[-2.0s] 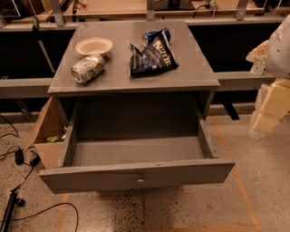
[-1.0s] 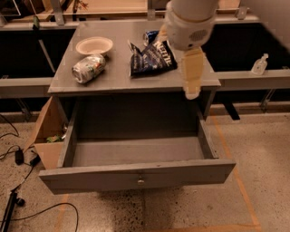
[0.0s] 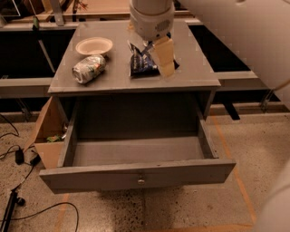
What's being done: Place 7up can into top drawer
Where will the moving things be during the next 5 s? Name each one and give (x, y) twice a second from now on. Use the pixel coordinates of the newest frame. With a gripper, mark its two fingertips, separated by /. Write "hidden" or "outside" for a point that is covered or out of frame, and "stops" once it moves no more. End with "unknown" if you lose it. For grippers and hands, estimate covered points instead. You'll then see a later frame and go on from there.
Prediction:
robot gripper: (169, 79)/(129, 30) (147, 65)/(99, 28) (118, 58)/(68, 34) (112, 67)/(67, 46) (111, 78)/(75, 57) (110, 79)/(80, 61) (109, 77)/(83, 63) (108, 77)/(83, 63) (106, 76)/(82, 62) (105, 75)/(83, 62) (104, 74)/(83, 62)

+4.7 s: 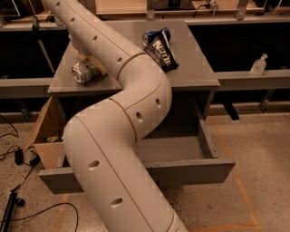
silver 7up can: (88, 69) (89, 65) (93, 55) (96, 49) (95, 63) (97, 88) (106, 126) (115, 135) (121, 135) (121, 140) (125, 145)
robot gripper: (104, 74)/(83, 62) (106, 71)/(84, 58) (109, 65)/(93, 49) (111, 65)/(103, 46) (107, 83)/(106, 61) (106, 110)/(110, 88) (113, 143)/(117, 126) (122, 151)/(125, 134) (129, 152)/(131, 135) (132, 156)/(134, 132) (135, 160)/(136, 126)

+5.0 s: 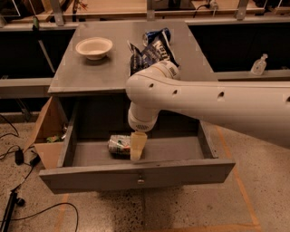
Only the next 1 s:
robot gripper: (135, 160)/(136, 126) (142, 152)/(144, 115) (151, 141)/(155, 95)

